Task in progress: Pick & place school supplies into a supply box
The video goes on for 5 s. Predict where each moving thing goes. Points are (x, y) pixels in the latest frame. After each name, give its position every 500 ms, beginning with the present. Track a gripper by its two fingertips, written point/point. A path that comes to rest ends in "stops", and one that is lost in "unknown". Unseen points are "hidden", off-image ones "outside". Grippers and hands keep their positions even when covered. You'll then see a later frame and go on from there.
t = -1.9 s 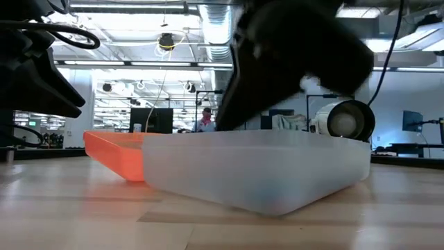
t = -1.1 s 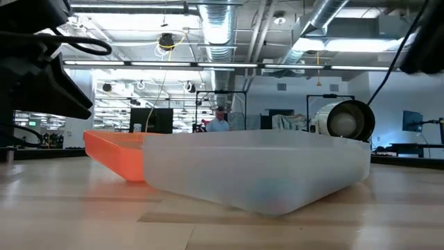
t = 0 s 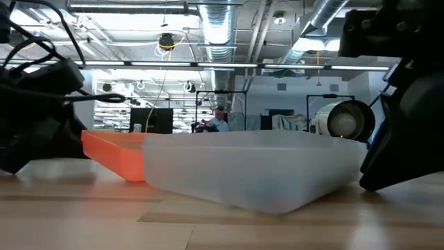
clear supply box with orange lid: (227, 169) (195, 164) (173, 158) (166, 158) (166, 156) (168, 149) (174, 139) (180, 128) (186, 117) (198, 117) (200, 120)
robot's left gripper: (95, 147)/(94, 158) (100, 160)/(97, 171) (89, 165)/(83, 176) (84, 161)/(76, 173) (85, 146)/(76, 157) (91, 139)/(83, 149) (101, 123)/(94, 133) (118, 90)/(112, 99) (152, 79)/(147, 86) (169, 95)/(166, 102) (180, 95)/(176, 99)
robot's right gripper: (361, 187)/(361, 175) (323, 176)/(324, 164) (298, 168)/(300, 157) (303, 174)/(304, 163) (299, 173)/(301, 162) (296, 171)/(297, 160) (293, 168)/(294, 157) (287, 163)/(289, 152) (271, 154)/(274, 148) (275, 161)/(277, 155) (275, 160)/(277, 155)

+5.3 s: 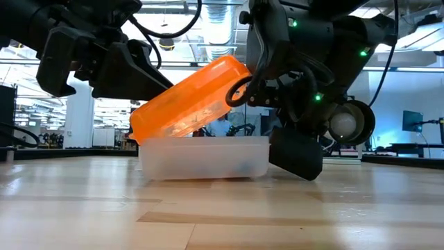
clear supply box with orange lid: (200, 122) (204, 122) (209, 122) (211, 121) (212, 121) (214, 124) (217, 139) (219, 148) stops
robot's left gripper: (180, 95)/(175, 99) (180, 95)/(175, 99) (180, 95)/(175, 100) (180, 94)/(178, 99) (181, 94)/(178, 98) (181, 94)/(178, 99) (181, 94)/(178, 99) (183, 89)/(180, 93) (187, 1)/(190, 4) outside outside
robot's right gripper: (273, 160)/(275, 154) (289, 158)/(291, 152) (300, 171)/(301, 165) (306, 179)/(306, 173) (312, 182)/(312, 180) (336, 179)/(336, 178) (369, 166)/(369, 165) (370, 139)/(370, 138) outside outside outside

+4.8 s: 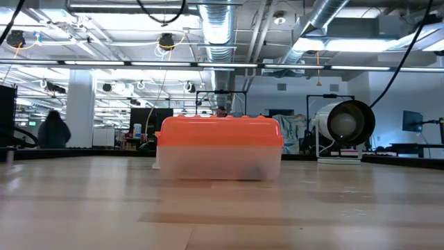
robot's left gripper: outside outside outside outside outside outside outside (110, 3)/outside (116, 23)/(111, 15) (115, 33)/(108, 26) (118, 38)/(112, 32)
robot's right gripper: outside outside outside outside outside outside (287, 3)/(287, 3) (303, 17)/(302, 17) (333, 28)/(333, 28) (333, 46)/(332, 47) (337, 43)/(337, 44)

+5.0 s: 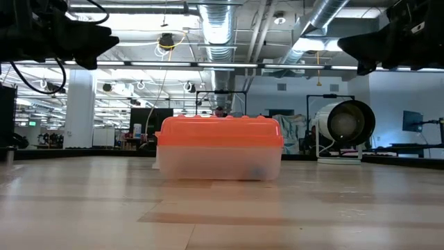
robot's left gripper: (118, 38)/(112, 32) (119, 41)/(113, 36) (119, 42)/(113, 37) (118, 42)/(112, 36) (118, 60)/(112, 56) stops
robot's right gripper: (337, 43)/(337, 44) (336, 44)/(336, 44) (353, 30)/(353, 31) (358, 44)/(358, 44) (353, 60)/(352, 60) stops

